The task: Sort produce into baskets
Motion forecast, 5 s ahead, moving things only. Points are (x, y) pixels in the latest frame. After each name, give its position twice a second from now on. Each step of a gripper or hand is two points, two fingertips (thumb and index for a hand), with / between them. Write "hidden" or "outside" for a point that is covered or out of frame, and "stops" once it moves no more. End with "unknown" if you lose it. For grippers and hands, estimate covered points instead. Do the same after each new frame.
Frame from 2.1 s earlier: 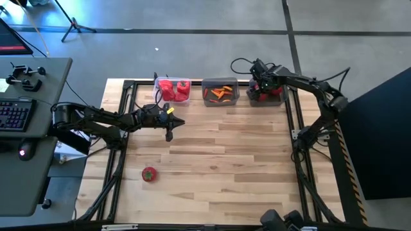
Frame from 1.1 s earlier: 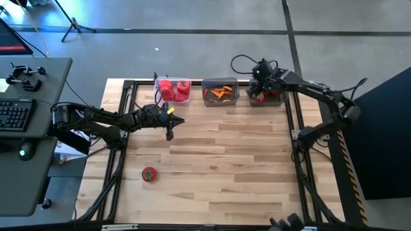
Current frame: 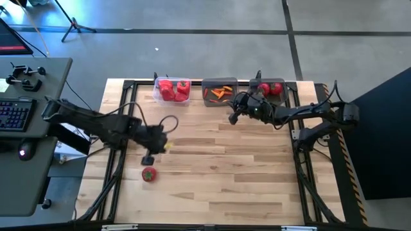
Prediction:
red tomato with green stem: (149, 174) (149, 174) (149, 174) hidden hidden hidden (189, 144) (193, 141) (200, 134) (203, 129) (205, 126)
robot's left gripper: (166, 151)/(166, 152) (149, 163)/(148, 173) (150, 171)/(148, 182) (153, 170)/(151, 181) (153, 173)/(152, 178) (154, 168)/(153, 171) (176, 151)/(175, 154) (197, 129)/(197, 131) (199, 126)/(199, 128) (200, 124)/(200, 126) (202, 118)/(201, 122)
robot's right gripper: (227, 102)/(227, 102) (227, 101)/(227, 101) (227, 102)/(227, 102) (227, 102)/(227, 102) (227, 102)/(227, 102) (226, 104)/(226, 104) (219, 118)/(220, 117) (213, 133)/(214, 123) (204, 139)/(204, 125) (203, 138)/(203, 123) (205, 133)/(205, 123)

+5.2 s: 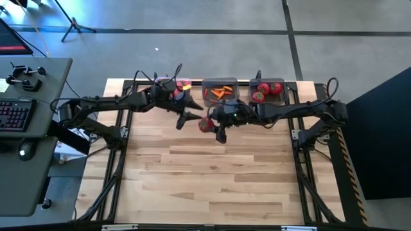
red tomato with green stem: (206, 124) (238, 105) (261, 97) hidden hidden hidden hidden hidden hidden (272, 99) (272, 99)
robot's left gripper: (203, 110)/(202, 118) (207, 101)/(207, 109) (216, 101)/(216, 108) (216, 100)/(216, 107) (216, 99)/(217, 106) (213, 102)/(213, 103) (212, 100)/(213, 106) (208, 102)/(208, 103) (198, 105)/(198, 105) (183, 110)/(183, 110) (177, 113)/(177, 113)
robot's right gripper: (206, 129)/(207, 119) (230, 103)/(236, 96) (255, 92)/(264, 88) (269, 94)/(278, 91) (270, 98)/(279, 94) (268, 99)/(278, 94) (267, 99)/(277, 92) (252, 97)/(252, 96) (237, 101)/(237, 101) (236, 103)/(236, 103) (234, 110)/(234, 110)

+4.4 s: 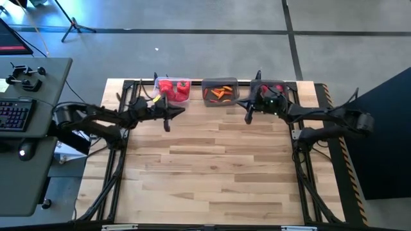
robot's left gripper: (186, 109)/(186, 109) (177, 113)/(177, 113) (173, 115)/(173, 115) (171, 115)/(171, 115) (169, 117)/(169, 117) (166, 117)/(166, 117) stops
robot's right gripper: (236, 102)/(236, 102) (235, 108)/(235, 108) (239, 112)/(239, 112) (252, 110)/(252, 110) (256, 111)/(256, 111) (264, 109)/(264, 109) stops

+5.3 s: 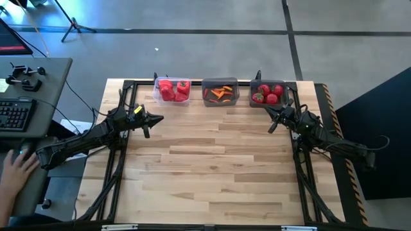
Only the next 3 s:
human hand: (12, 150)/(26, 150) (12, 150)/(24, 146) (13, 150)/(22, 143) stops

